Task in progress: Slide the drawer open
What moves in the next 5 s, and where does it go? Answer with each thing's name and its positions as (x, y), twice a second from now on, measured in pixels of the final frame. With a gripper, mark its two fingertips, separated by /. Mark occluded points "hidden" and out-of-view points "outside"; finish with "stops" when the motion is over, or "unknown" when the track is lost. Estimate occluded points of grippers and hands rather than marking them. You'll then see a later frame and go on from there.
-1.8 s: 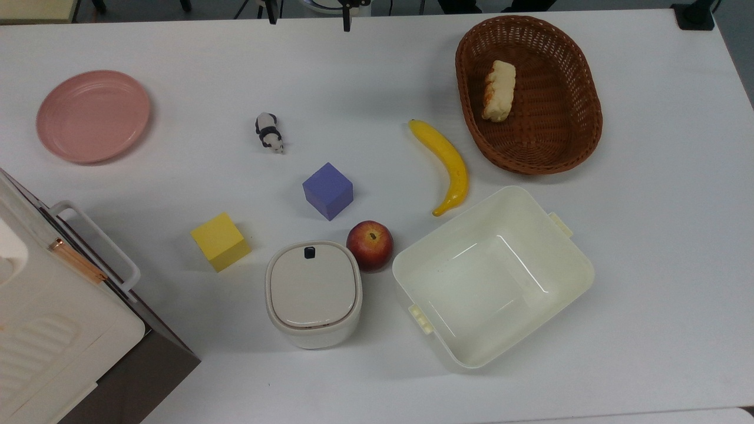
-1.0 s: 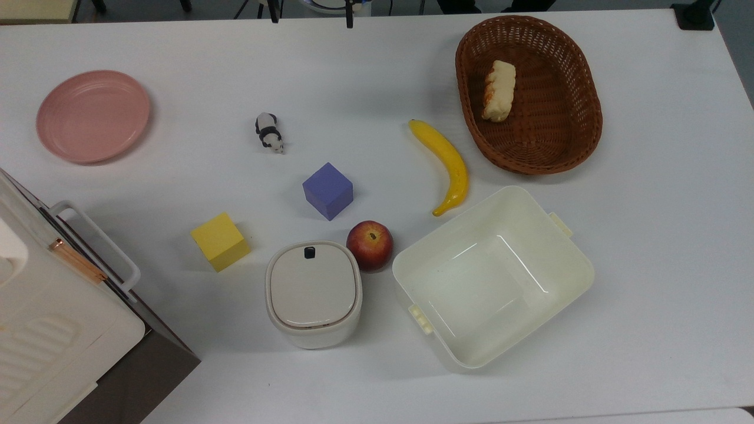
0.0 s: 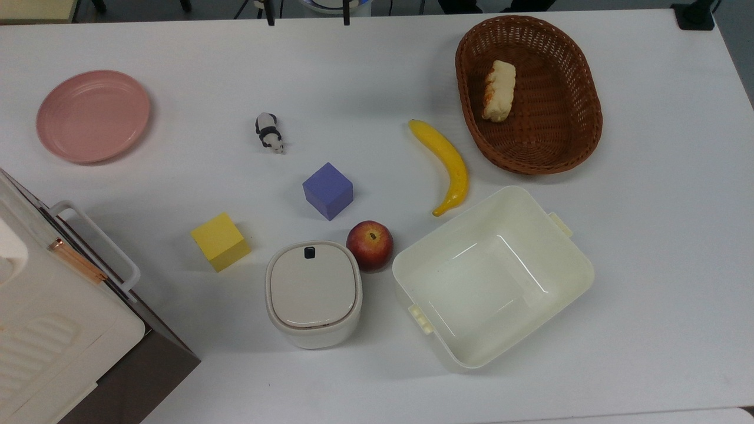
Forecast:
gripper: (272, 22)/(341, 21) (215, 62)/(281, 44) (152, 150)/(216, 133) (98, 191)/(165, 177) (90, 210)/(156, 197) (77, 215)/(144, 203) (77, 227)/(143, 214) (77, 228)/(142, 215) (86, 234)/(149, 219) (98, 238)/(159, 221) (107, 240)/(167, 223)

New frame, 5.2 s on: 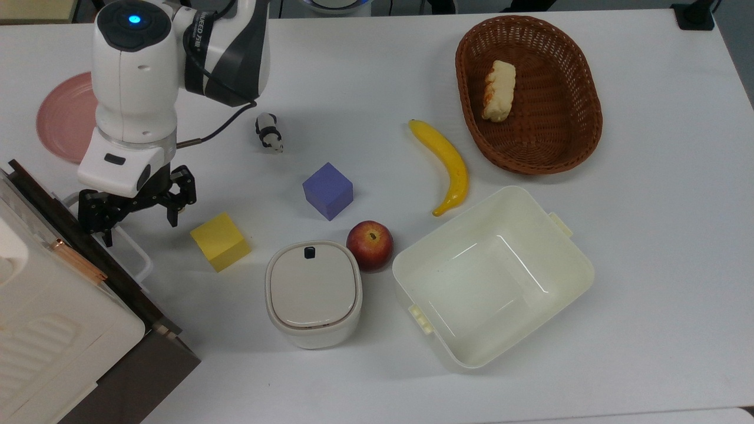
wooden drawer with white handle: (55, 280) (62, 274) (68, 271) (74, 266) (79, 263) (87, 258) (98, 253) (98, 253) (99, 252) (105, 249) (112, 245)
gripper: (110, 241)/(170, 224) (123, 243)/(182, 224) (131, 239)/(182, 223) (138, 234)/(178, 221) (141, 232)/(172, 222) (150, 225)/(181, 214) (164, 220)/(194, 208) (164, 220)/(195, 208) (164, 220)/(195, 208) (170, 214)/(201, 202) (177, 208)/(208, 195)

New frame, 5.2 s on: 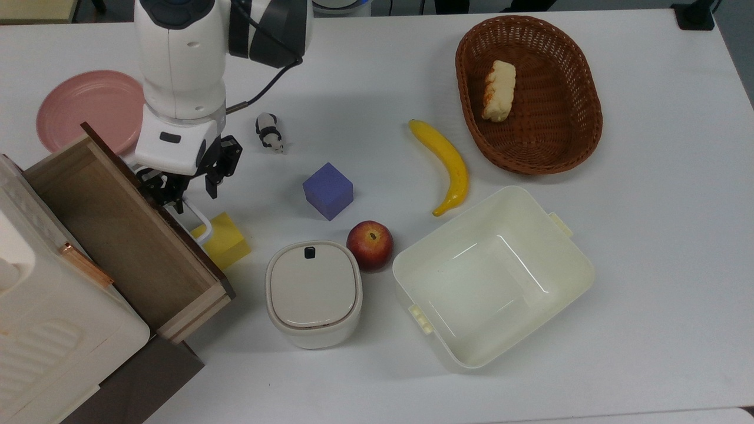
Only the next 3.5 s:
gripper: (180, 209)/(210, 195) (187, 207)/(217, 193) (183, 204)/(235, 180) (173, 195)/(231, 174) (174, 138)/(238, 122) (217, 78)/(284, 73) (233, 58)/(299, 58) (242, 53)/(309, 55)

